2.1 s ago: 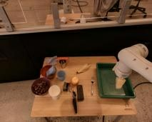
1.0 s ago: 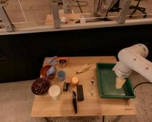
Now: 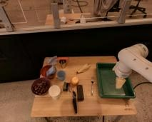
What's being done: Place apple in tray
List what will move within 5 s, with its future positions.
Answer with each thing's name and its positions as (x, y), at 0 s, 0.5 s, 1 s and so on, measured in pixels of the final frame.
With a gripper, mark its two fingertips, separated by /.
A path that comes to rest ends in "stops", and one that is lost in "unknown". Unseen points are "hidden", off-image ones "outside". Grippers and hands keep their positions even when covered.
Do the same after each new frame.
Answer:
robot's right gripper: (118, 87)/(113, 70) (118, 87)/(113, 70) (113, 84)/(109, 68) (98, 79)/(92, 64) (96, 78)/(90, 63) (95, 78)/(89, 63) (90, 77)/(84, 62) (88, 77)/(81, 62) (85, 77)/(78, 63) (86, 77)/(78, 63) (86, 81)/(77, 67)

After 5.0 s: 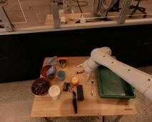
yellow-red apple: (75, 81) (75, 81) (75, 81) (74, 81) (74, 81) (74, 81) (74, 81) (73, 80) (75, 78) (83, 75) (98, 70)
robot's right gripper: (86, 81)/(77, 67) (81, 87)/(74, 73) (81, 87)/(76, 73) (83, 85)/(79, 72) (83, 83)/(79, 70) (81, 83)/(78, 70) (79, 84)/(76, 71) (76, 83)/(74, 75) (76, 82)/(74, 74) (86, 78)/(84, 69) (100, 74)/(99, 65)

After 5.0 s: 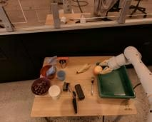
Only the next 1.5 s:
yellow-red apple: (98, 70) (108, 71) (109, 75) (110, 80)
robot's right gripper: (100, 74)/(99, 65) (111, 75)/(110, 66) (109, 81)/(109, 72) (111, 84)/(111, 71)

